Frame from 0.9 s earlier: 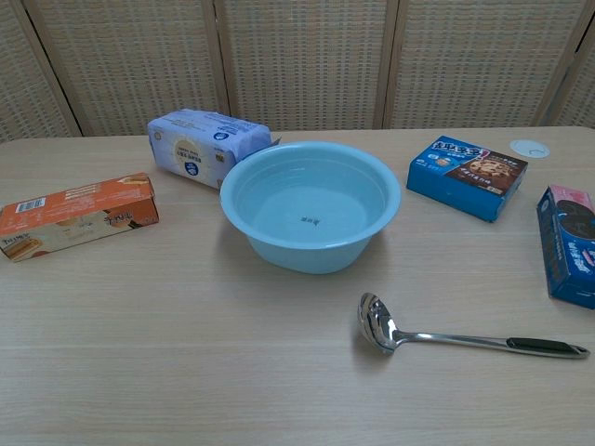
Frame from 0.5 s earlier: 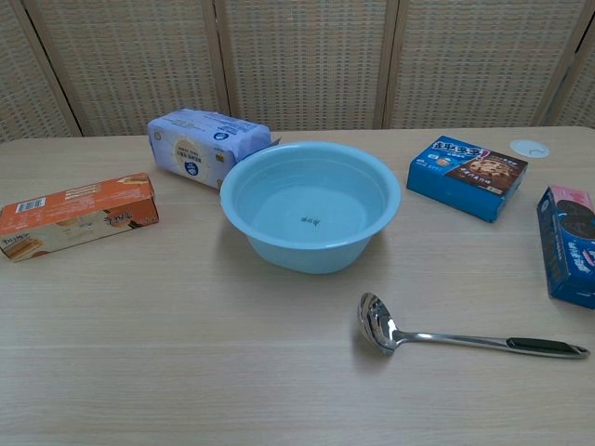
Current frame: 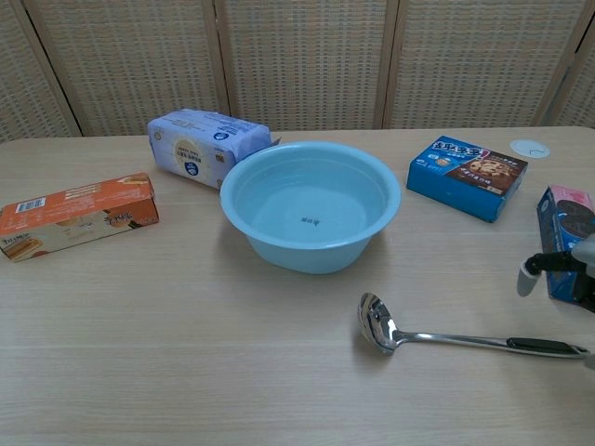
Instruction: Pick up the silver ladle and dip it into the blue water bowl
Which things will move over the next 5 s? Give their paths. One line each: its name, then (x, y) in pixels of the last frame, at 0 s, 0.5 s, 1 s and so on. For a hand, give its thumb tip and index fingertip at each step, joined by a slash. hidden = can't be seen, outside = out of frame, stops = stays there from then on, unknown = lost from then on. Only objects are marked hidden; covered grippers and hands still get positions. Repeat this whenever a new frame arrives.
silver ladle: (461, 335) (461, 335) (461, 335) (461, 335) (464, 338) (461, 337) (437, 299) (406, 226) (368, 117) (375, 140) (381, 160)
five-fingered robot hand: (588, 363)/(523, 293) (541, 370)/(509, 321) (524, 358)/(507, 327) (517, 353)/(507, 332) (520, 354)/(511, 335) (528, 337)/(518, 319) (518, 287)/(506, 269) (491, 206)/(480, 190) (423, 101)/(416, 88) (416, 118)/(410, 105) (422, 137)/(414, 124)

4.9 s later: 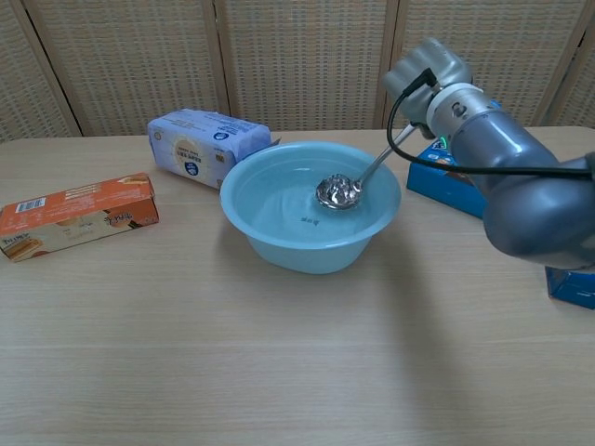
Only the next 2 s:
silver ladle: (381, 157) (381, 171) (379, 167) (376, 146) (378, 124)
five-fingered robot hand: (423, 133)/(415, 120) (418, 154)/(410, 141) (420, 148)/(412, 135) (422, 123)/(416, 110) (426, 99)/(421, 86)

